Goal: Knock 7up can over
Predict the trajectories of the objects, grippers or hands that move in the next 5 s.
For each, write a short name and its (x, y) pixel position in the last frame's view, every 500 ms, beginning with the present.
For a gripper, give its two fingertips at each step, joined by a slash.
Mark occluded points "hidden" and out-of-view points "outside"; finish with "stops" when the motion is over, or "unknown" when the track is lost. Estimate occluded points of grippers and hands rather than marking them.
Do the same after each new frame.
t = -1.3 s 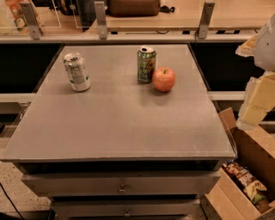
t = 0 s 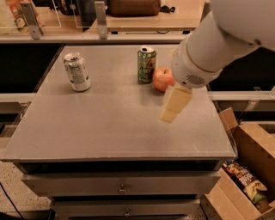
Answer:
silver 7up can: (77, 72) (77, 72) (77, 72) (77, 72) (77, 72) (77, 72) (77, 72) (77, 72) (77, 72) (75, 73) (70, 74)
robot gripper: (165, 122)/(172, 52) (141, 122)/(149, 56) (139, 121)/(149, 56) (122, 115)/(135, 58) (104, 107)/(122, 55) (93, 101)/(113, 56) (82, 96)/(105, 56) (74, 92)/(97, 55) (64, 90)/(89, 55) (57, 85)/(78, 58) (55, 81)/(70, 62)

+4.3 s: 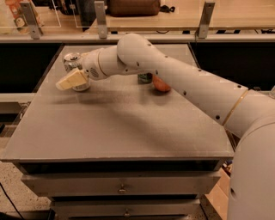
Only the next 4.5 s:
silver 7up can: (77, 72) (72, 74) (73, 73) (76, 72) (90, 76) (107, 84) (121, 91) (125, 93) (125, 97) (124, 100)
robot gripper: (58, 86)/(80, 56) (56, 82)/(72, 60) (59, 82)/(72, 64) (66, 84)/(76, 67) (83, 91)/(88, 72) (103, 100)/(103, 80) (120, 109)/(116, 87) (124, 112)/(120, 89) (125, 117)/(120, 87) (125, 122)/(119, 85)

